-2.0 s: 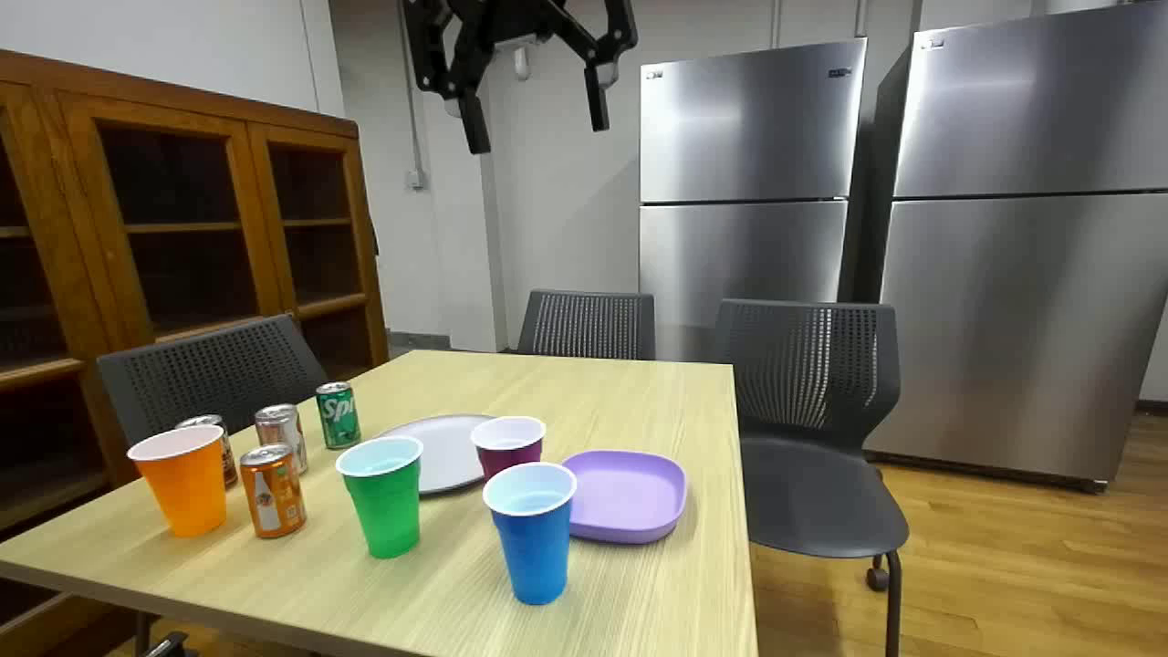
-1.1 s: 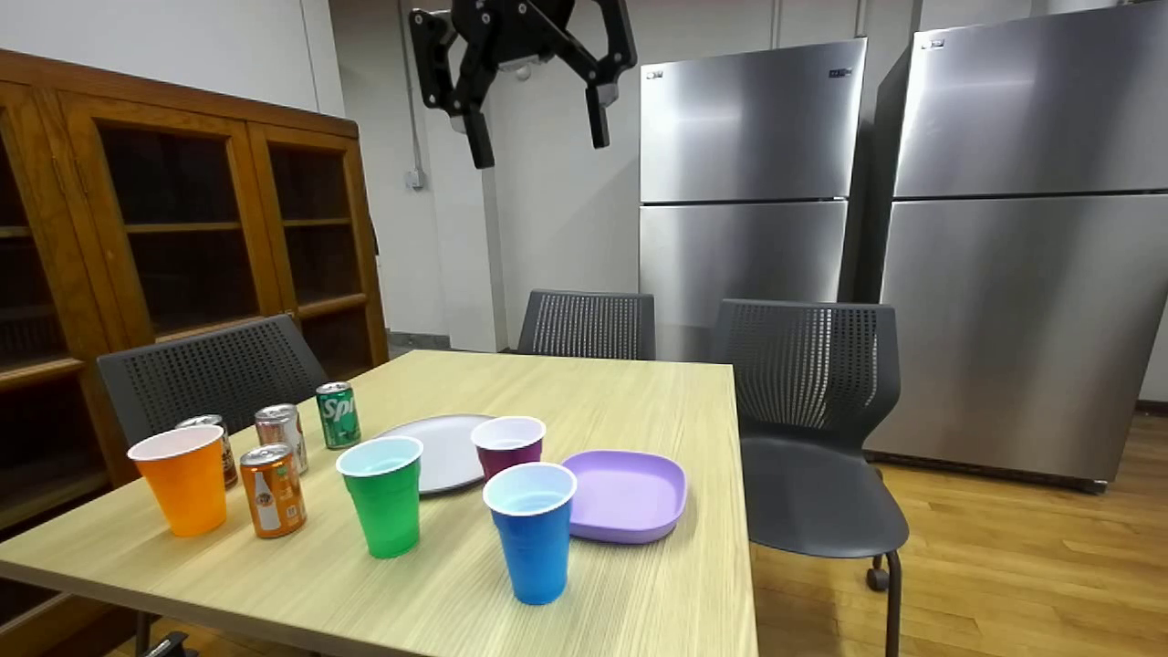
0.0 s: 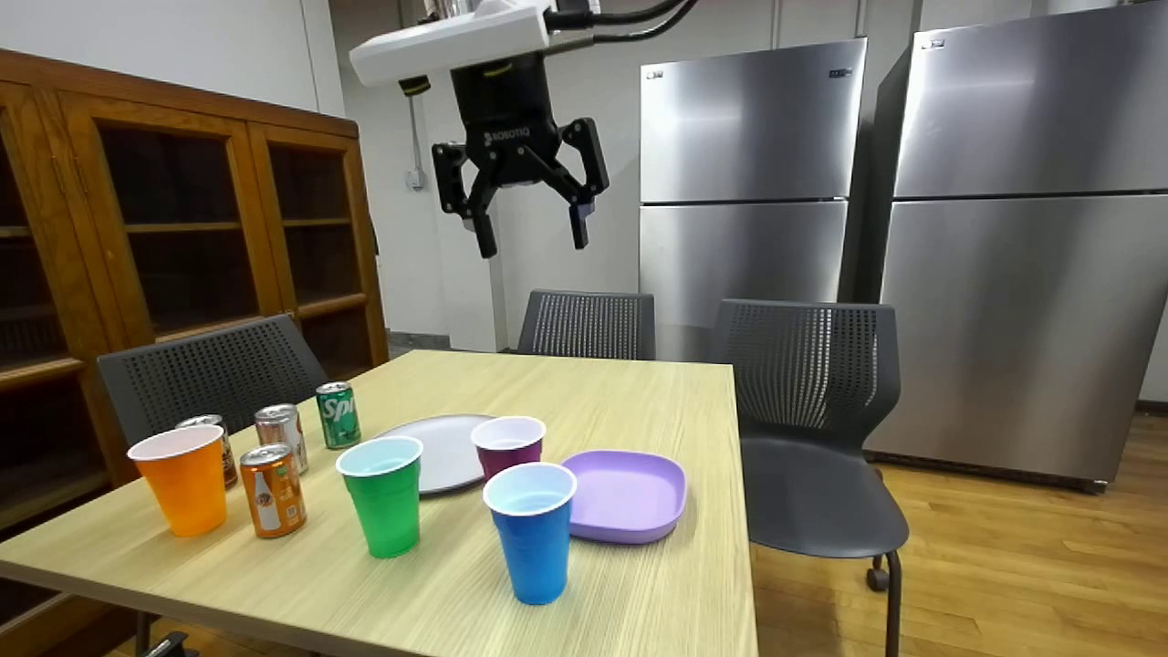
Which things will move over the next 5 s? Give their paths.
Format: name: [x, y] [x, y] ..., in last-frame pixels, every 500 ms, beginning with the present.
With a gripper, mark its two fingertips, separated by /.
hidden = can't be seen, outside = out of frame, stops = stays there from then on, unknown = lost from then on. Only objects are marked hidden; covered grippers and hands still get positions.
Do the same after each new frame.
gripper: [581, 246]/[495, 256] [573, 278]/[494, 287] [573, 311]/[499, 318] [574, 342]/[503, 346] [572, 369]/[503, 373] [569, 401]/[502, 404] [571, 427]/[505, 428] [574, 441]/[509, 442] [563, 452]/[527, 452] [548, 447]/[544, 447] [548, 437]/[544, 437]

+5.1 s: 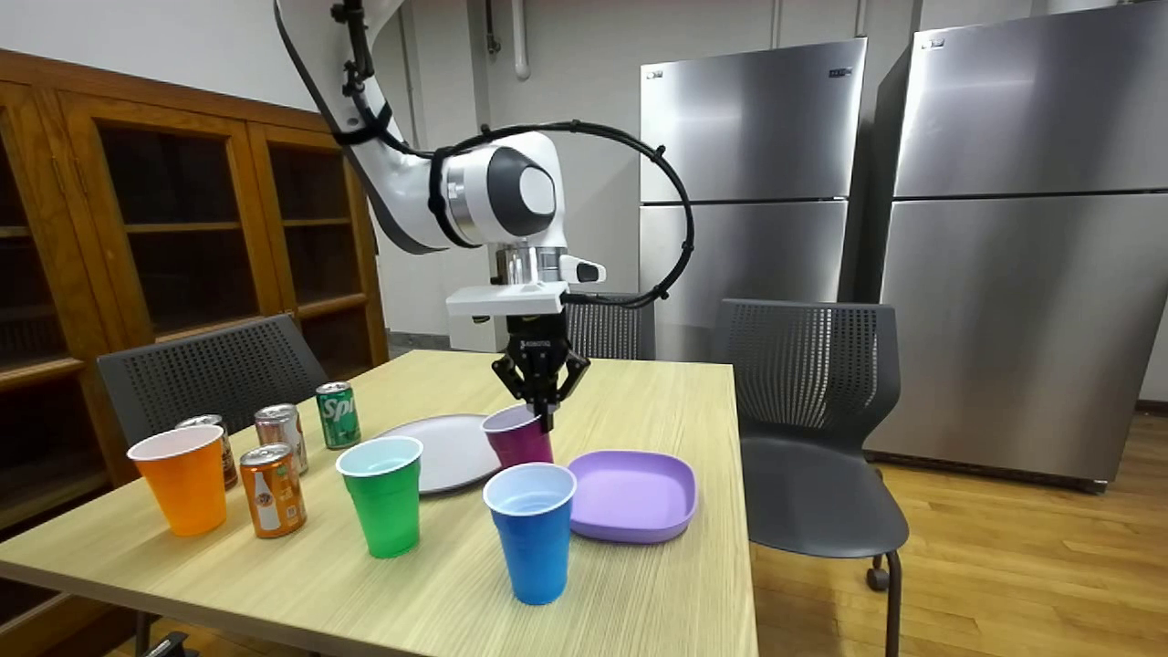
magenta plastic cup: [522, 451] [518, 429] [509, 403] [488, 391] [465, 398] [453, 413] [451, 425] [456, 430] stops
gripper: [548, 432]/[545, 432] [544, 409]/[541, 409] [535, 384]/[532, 384] [513, 371]/[510, 371] [488, 380]/[485, 380] [478, 395]/[474, 395] [476, 406]/[473, 405] [478, 409]/[473, 409] [494, 408]/[457, 406] [507, 396]/[451, 394] [511, 378]/[456, 375]

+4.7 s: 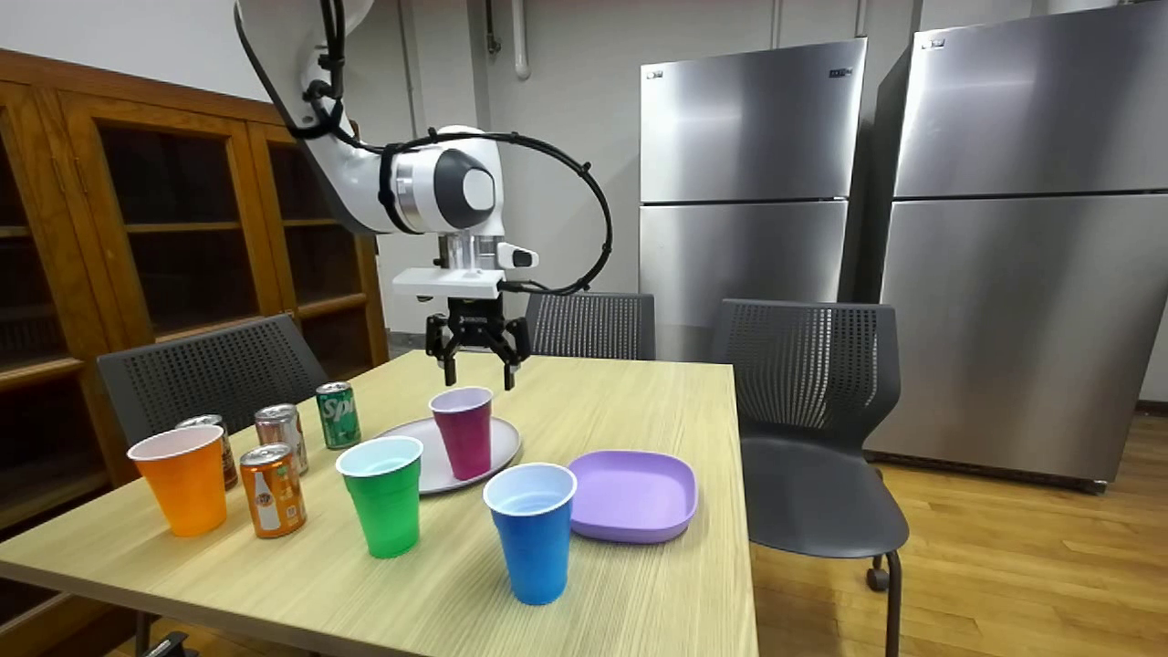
gripper: [509, 389]/[454, 386] [511, 373]/[454, 370] [500, 379]/[438, 375] [483, 397]/[413, 394] [455, 428]/[375, 425] [437, 455]/[354, 451] [432, 457]/[348, 453] [432, 455]/[348, 451] [434, 457]/[351, 454] [444, 445]/[365, 445] [442, 454]/[366, 454]

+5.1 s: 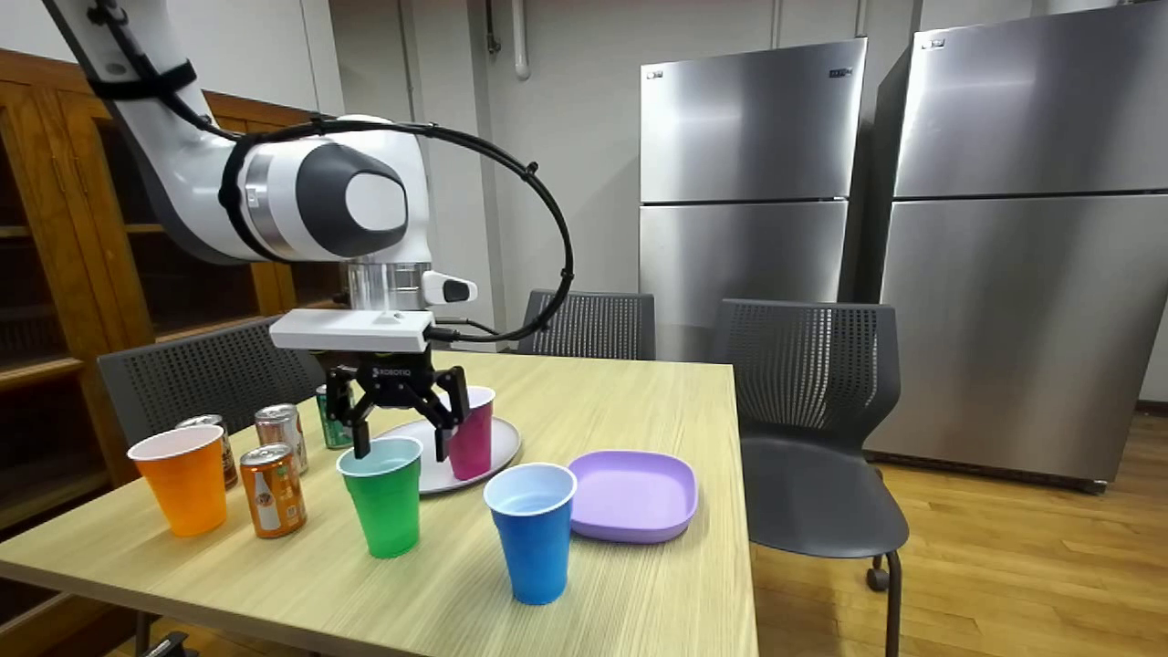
green plastic cup: [383, 495] [383, 495] [373, 496] [373, 491] [369, 464] [350, 440] [349, 407] [374, 380] [398, 375] [410, 375] [421, 383]
gripper: [441, 457]/[366, 456] [433, 470]/[372, 469] [411, 479]/[394, 478] [403, 471]/[400, 470] [397, 443]/[394, 443] [374, 419]/[371, 419] [373, 387]/[369, 387] [398, 363]/[394, 363] [426, 361]/[423, 361] [436, 360]/[433, 360] [447, 370]/[444, 369]

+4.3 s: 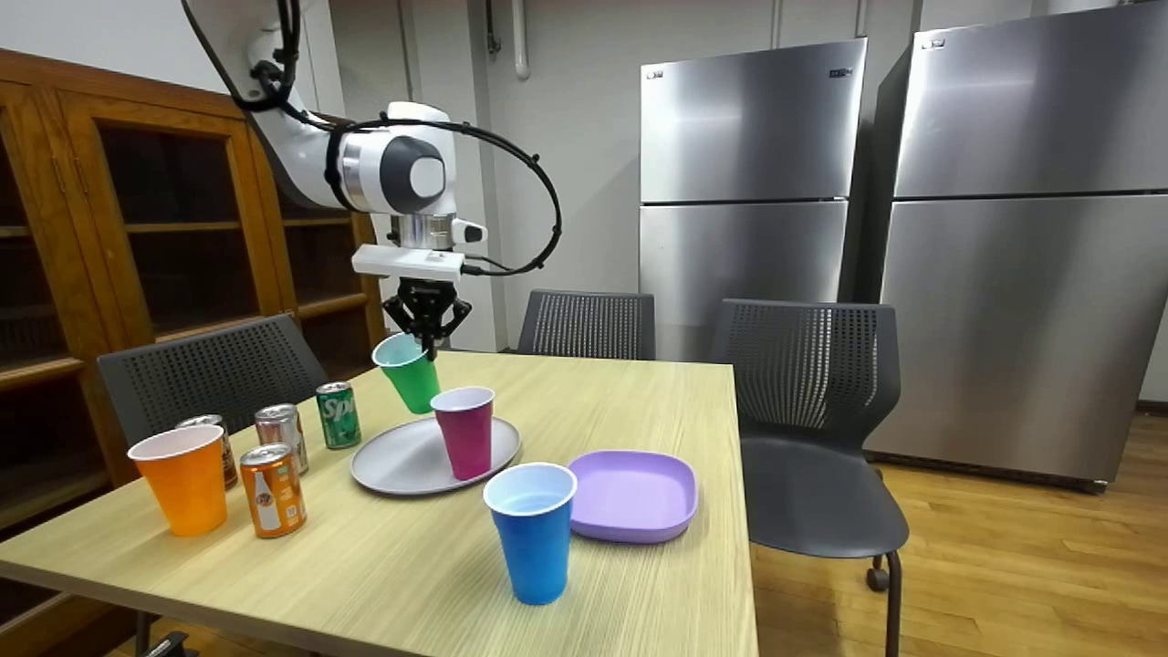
green plastic cup: [407, 372] [417, 380] [428, 388] [437, 395] stops
gripper: [433, 359]/[430, 359] [443, 366]/[441, 365] [454, 377]/[452, 376] [460, 381]/[457, 381] [466, 383]/[452, 381] [481, 377]/[439, 371] [490, 364]/[441, 357] [500, 349]/[449, 342] [504, 352]/[449, 346] [495, 375]/[434, 368] [490, 415]/[423, 405]

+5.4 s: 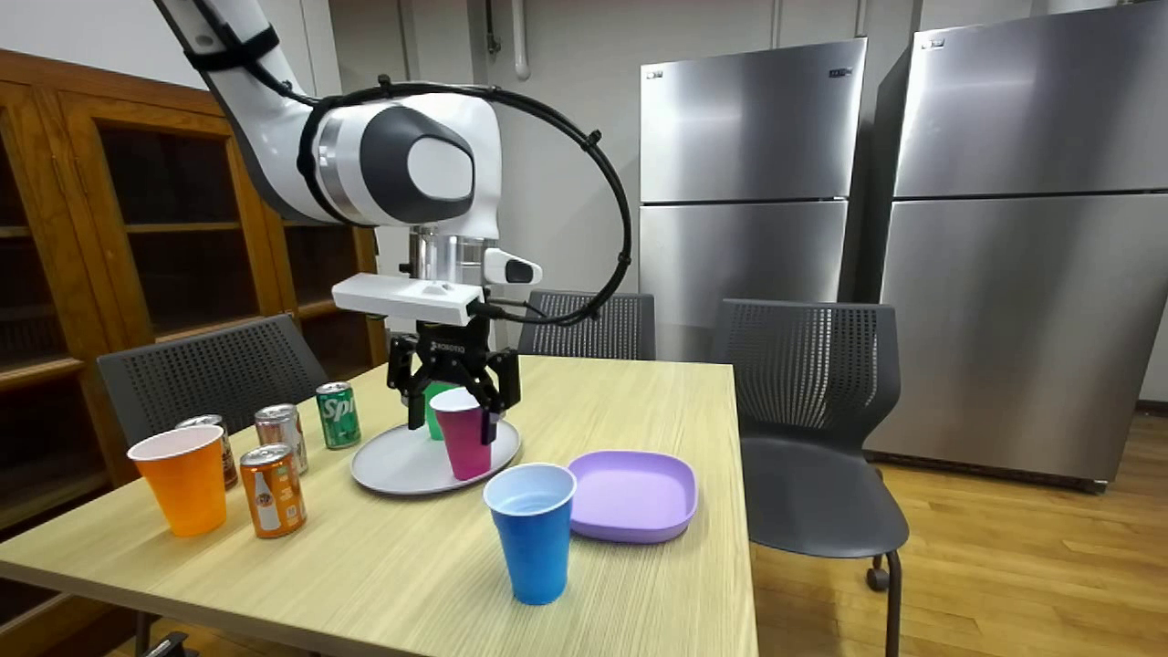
blue plastic cup: [533, 531] [533, 531] [533, 531] [533, 531] [535, 530] [541, 528] [525, 510] [467, 477] [405, 445] [374, 416] [367, 405]
gripper: [488, 441]/[419, 429] [505, 462]/[434, 452] [516, 474]/[445, 464] [523, 492]/[456, 481] [513, 494]/[486, 490] [511, 493]/[508, 492] [497, 479]/[493, 479] [439, 447]/[436, 448] [370, 419]/[367, 420] [341, 391]/[337, 391] [338, 380]/[335, 381]

